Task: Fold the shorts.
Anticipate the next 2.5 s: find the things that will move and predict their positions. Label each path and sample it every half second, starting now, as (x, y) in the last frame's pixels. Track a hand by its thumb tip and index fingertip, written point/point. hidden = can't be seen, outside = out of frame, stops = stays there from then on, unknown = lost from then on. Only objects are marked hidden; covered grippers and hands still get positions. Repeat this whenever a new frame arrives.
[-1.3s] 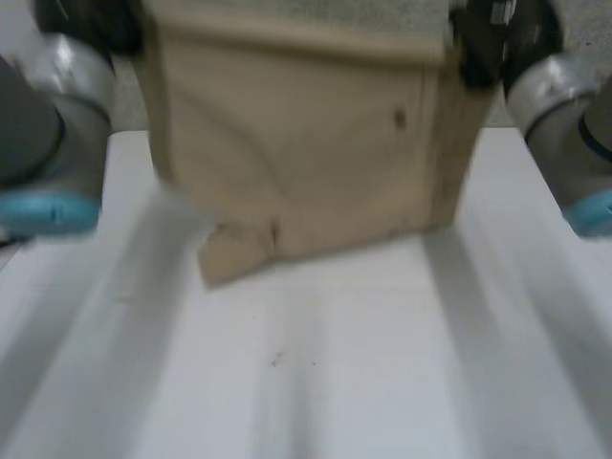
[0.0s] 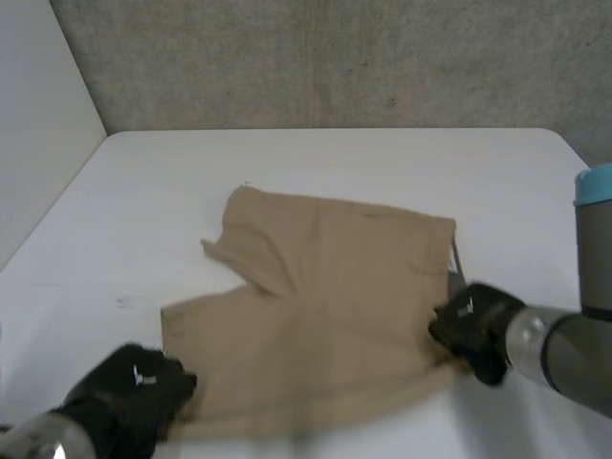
tan shorts: (320, 317) (331, 266) (337, 248) (337, 251) (341, 254) (355, 262)
left robot hand: (187, 416)/(193, 382) (230, 255)/(235, 234) (240, 194)/(249, 145) (226, 240)/(236, 152) (214, 300)/(218, 206) (208, 294)/(210, 200)
right robot hand: (459, 359)/(432, 334) (450, 249)/(434, 229) (458, 230)/(446, 183) (470, 274)/(459, 214) (452, 281)/(440, 250) (409, 232)/(381, 211)

